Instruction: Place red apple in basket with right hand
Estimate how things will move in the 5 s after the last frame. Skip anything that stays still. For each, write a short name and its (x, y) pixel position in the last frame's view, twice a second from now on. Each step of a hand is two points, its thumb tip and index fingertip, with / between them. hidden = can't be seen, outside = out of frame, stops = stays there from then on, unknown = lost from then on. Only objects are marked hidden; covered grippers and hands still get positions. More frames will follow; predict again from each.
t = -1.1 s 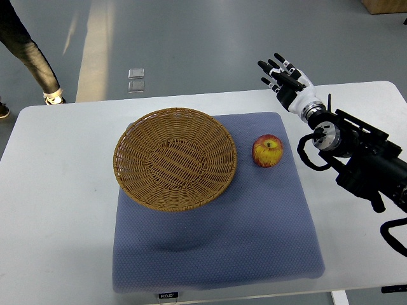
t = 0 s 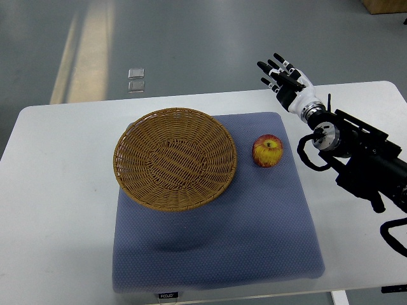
red apple: (268, 151) (268, 151) (268, 151) (268, 151) (268, 151) (268, 151) (268, 151) (268, 151) (267, 151) (264, 134) (248, 104)
five-fingered robot hand: (258, 64)/(275, 55) (259, 61)/(276, 53) (262, 53)/(279, 43) (270, 41)/(287, 28) (275, 57)/(282, 28) (277, 107)/(259, 67) (282, 150)/(248, 119) (285, 161)/(250, 133) (277, 164)/(245, 141) (270, 148)/(244, 128) (252, 119)/(228, 98)

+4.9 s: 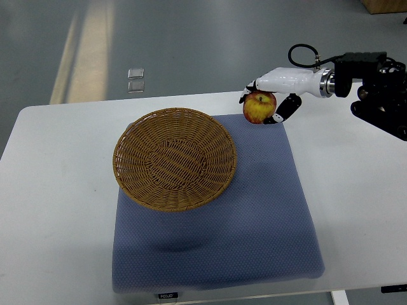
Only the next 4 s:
red apple: (259, 107) (210, 110) (184, 140) (169, 152) (166, 151) stops
five-fingered robot hand: (264, 122)/(240, 102) (215, 126)/(189, 103) (189, 155)/(164, 133) (177, 168)/(148, 144) (178, 143)/(146, 107) (201, 76)/(190, 37) (255, 30)/(274, 11) (284, 49)/(301, 39) (287, 57)/(304, 50)

